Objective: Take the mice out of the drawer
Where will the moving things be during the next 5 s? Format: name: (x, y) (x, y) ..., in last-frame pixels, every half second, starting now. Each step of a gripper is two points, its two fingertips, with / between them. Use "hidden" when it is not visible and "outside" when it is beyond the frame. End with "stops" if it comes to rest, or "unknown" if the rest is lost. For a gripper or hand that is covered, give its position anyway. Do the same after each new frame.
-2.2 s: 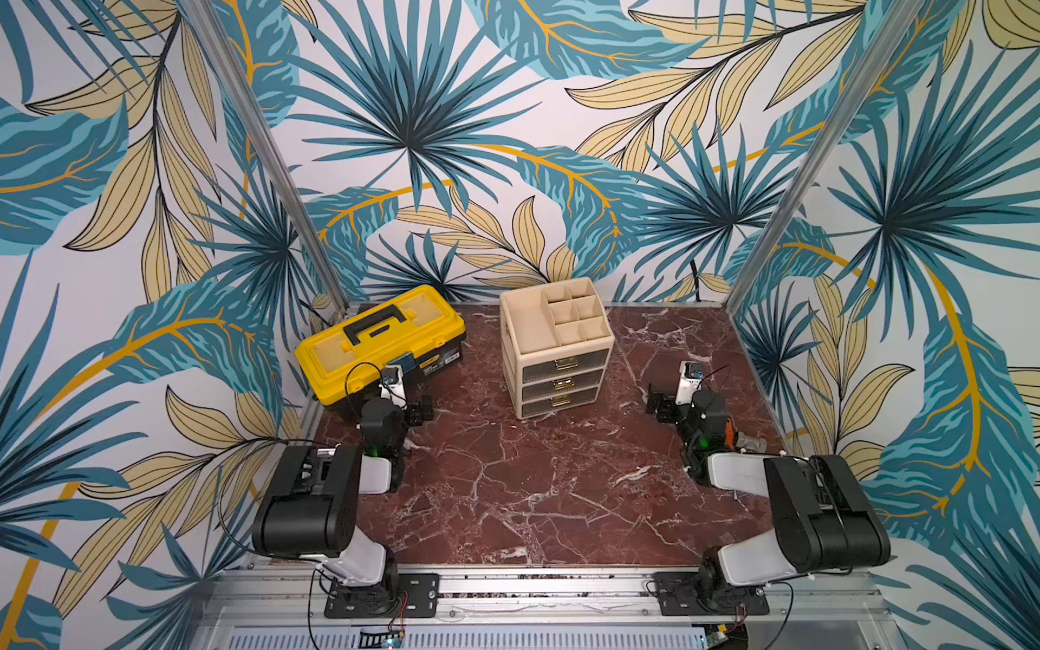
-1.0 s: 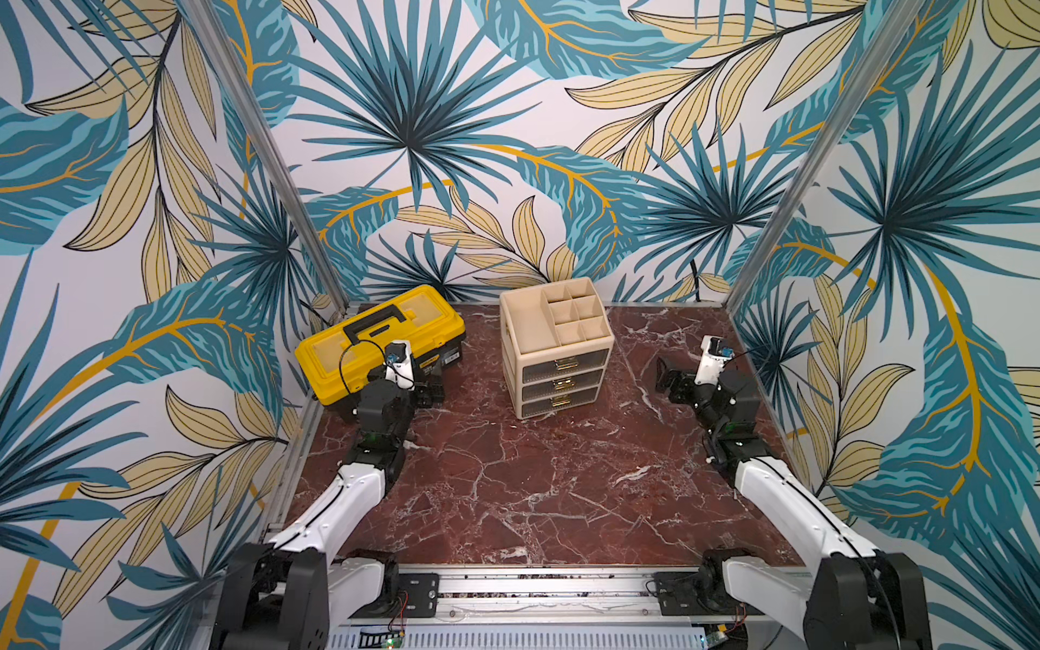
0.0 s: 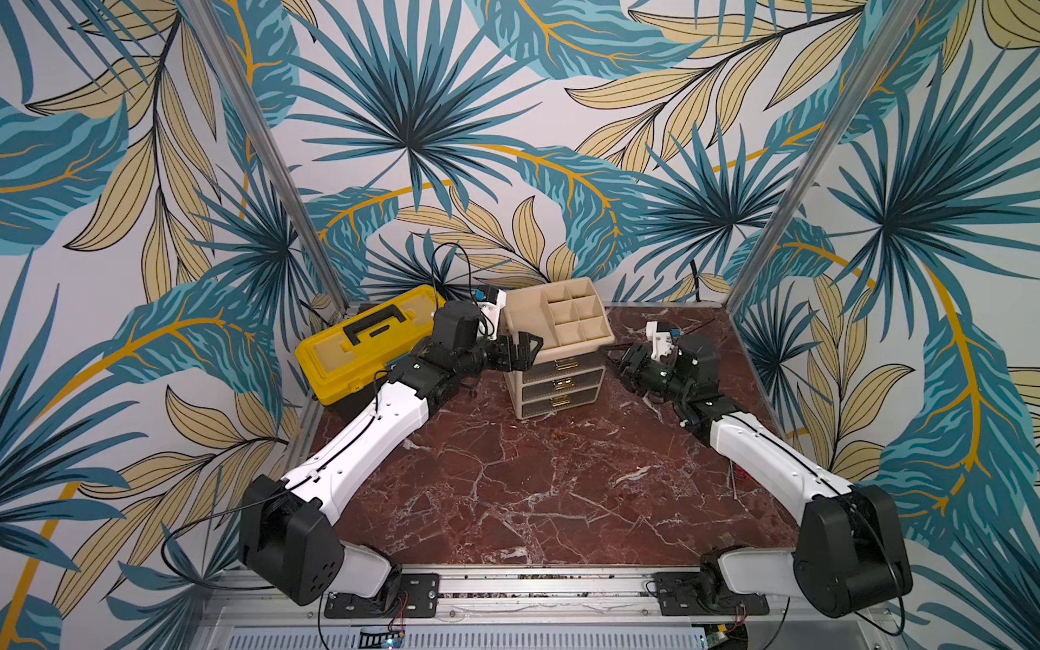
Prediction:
translucent gray drawer: (559, 344) (558, 340) (557, 335) (557, 335) (557, 335) (557, 335) (557, 335) (560, 340) (570, 355) (580, 370) (583, 375)
dark gray computer mouse: hidden hidden hidden hidden hidden hidden hidden (548, 356) (555, 367) (566, 383) (570, 388)
robot's left gripper: (502, 337)/(539, 340) (506, 326)/(543, 326) (501, 319)/(537, 317) stops
robot's right gripper: (599, 348)/(605, 360) (593, 337)/(598, 349) (577, 355)/(580, 364) (574, 347)/(575, 356) (570, 349)/(571, 357) (566, 350)/(567, 358) (567, 347)/(567, 353) (571, 353)/(571, 357) (584, 369)/(584, 372) (600, 387)/(599, 391) (604, 394)/(604, 398)

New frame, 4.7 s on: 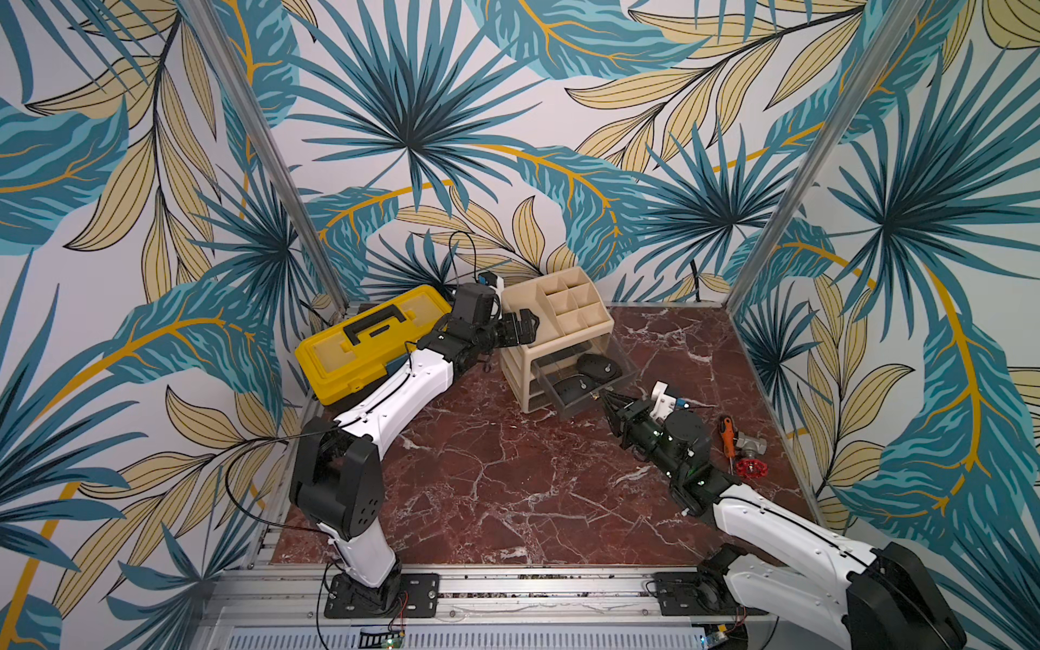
robot's left gripper: (501, 325)/(537, 320) (499, 319)/(537, 315) (504, 296)/(544, 308) (550, 326)/(582, 355) (561, 354)/(580, 374) (568, 371)/(583, 389) (571, 379)/(589, 400) stops
robot's right gripper: (603, 392)/(603, 395) (604, 394)/(604, 401) (608, 394)/(613, 415) (628, 396)/(659, 401) (649, 442)/(684, 426) (654, 452)/(690, 434) (654, 451)/(691, 433) stops

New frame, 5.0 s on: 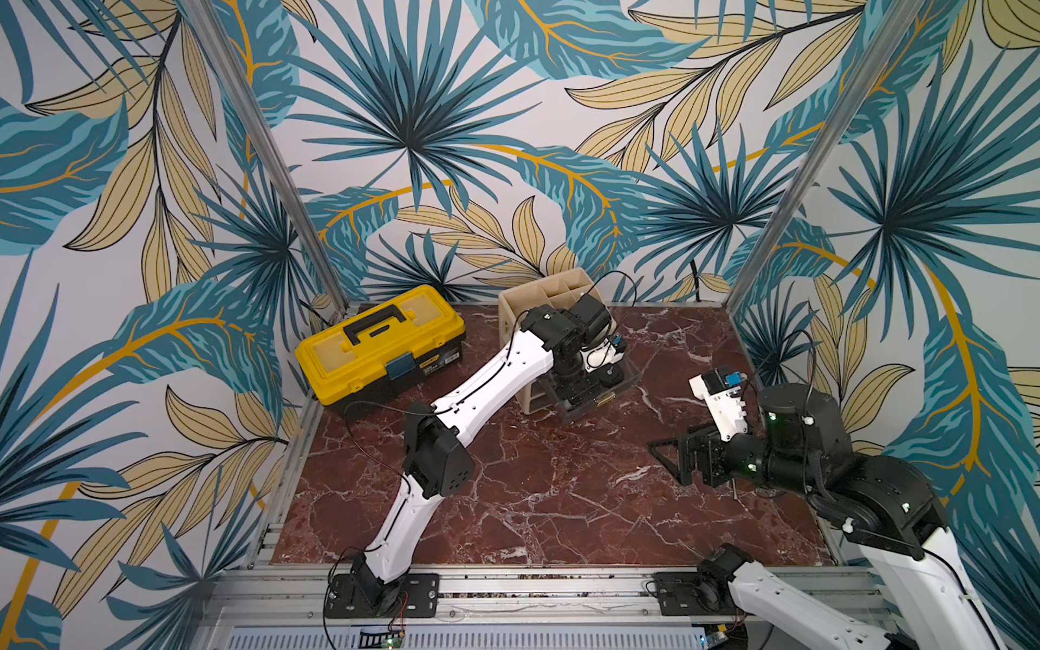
robot's right gripper: (648, 446)/(686, 431) (635, 425)/(659, 428) (616, 424)/(626, 431) (609, 417)/(609, 418) (592, 406)/(592, 406) stops

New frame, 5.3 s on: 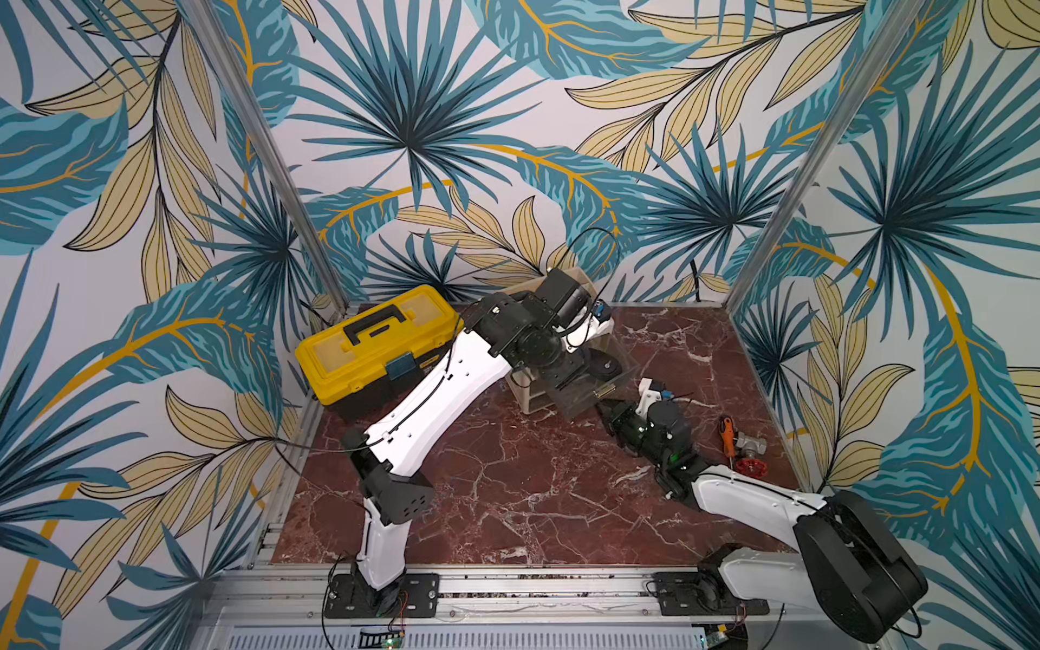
dark gray computer mouse: (562, 372) (535, 413) (507, 453) (487, 484) (476, 500) (466, 507) (458, 508) stops
robot's left gripper: (558, 353)/(577, 376) (496, 400)/(521, 417) (470, 454)/(498, 460) (479, 478)/(506, 481) (462, 495)/(489, 497) (450, 501)/(477, 504) (441, 500)/(474, 504) (461, 472)/(499, 478) (536, 377)/(570, 400) (558, 360)/(580, 381) (490, 336)/(535, 356)
robot's right gripper: (594, 399)/(594, 399) (595, 401)/(596, 402) (595, 410)/(603, 417) (608, 423)/(621, 429) (608, 431)/(624, 435) (608, 433)/(624, 437) (608, 434)/(625, 438) (610, 433)/(627, 436) (620, 415)/(642, 417) (632, 377)/(638, 378) (607, 354)/(607, 354)

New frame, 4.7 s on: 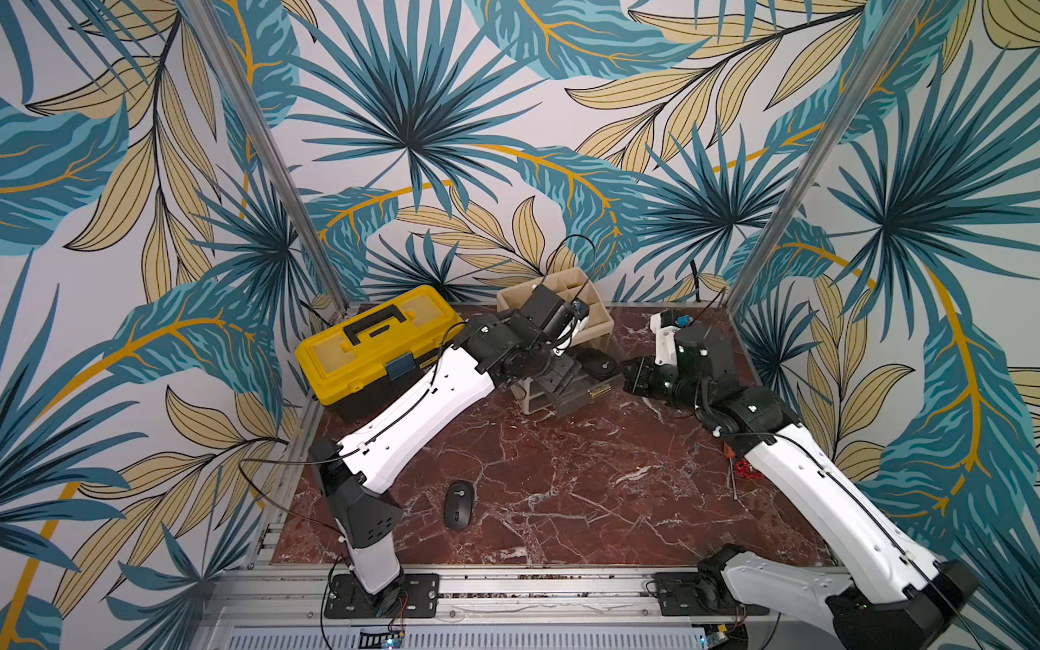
robot's left gripper: (541, 352)/(568, 373) (474, 343)/(520, 357) (492, 342)/(535, 349) (502, 344)/(544, 349) (503, 344)/(544, 350) (504, 345)/(545, 351) (505, 346)/(546, 352) (507, 344)/(548, 350) (511, 333)/(552, 343) (558, 322)/(590, 348) (587, 346)/(603, 372)
robot's right gripper: (620, 364)/(621, 365) (605, 346)/(605, 346) (601, 347)/(602, 347) (601, 349)/(601, 349) (594, 353)/(594, 353) (597, 347)/(598, 348) (592, 350)/(592, 350) (585, 360)/(585, 360) (588, 346)/(588, 346) (608, 369)/(616, 370) (616, 418)/(623, 422)

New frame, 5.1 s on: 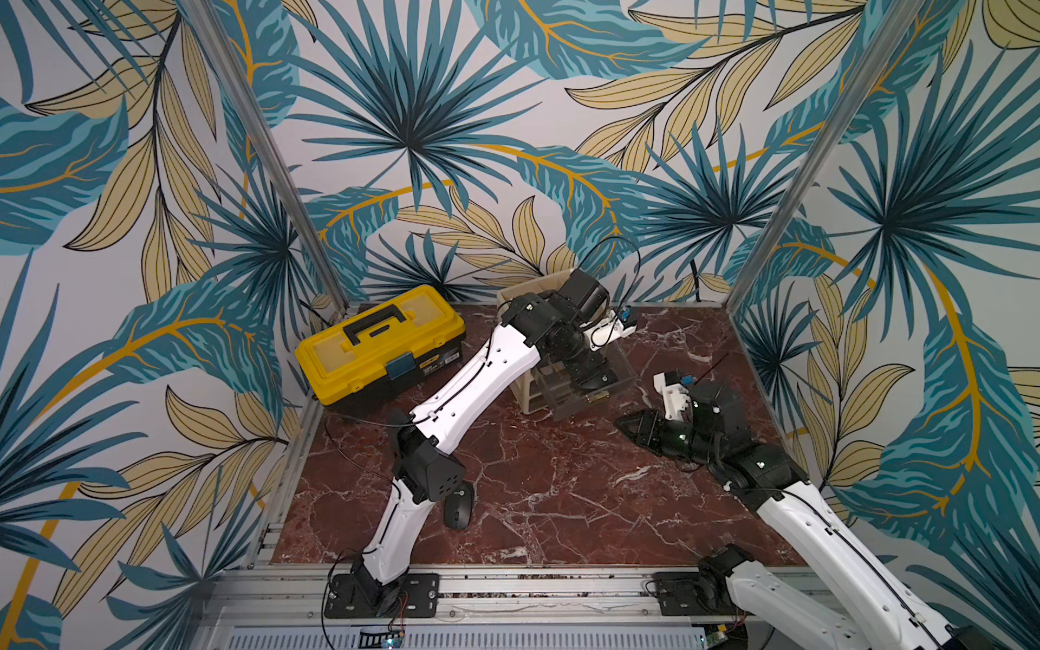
robot's right gripper: (615, 422)/(621, 425) (613, 421)/(620, 425) (616, 418)/(620, 421) (614, 403)/(615, 404) (611, 394)/(612, 394) (611, 391)/(612, 391) (611, 386)/(611, 386) (613, 384)/(613, 384) (618, 383)/(618, 383) stops

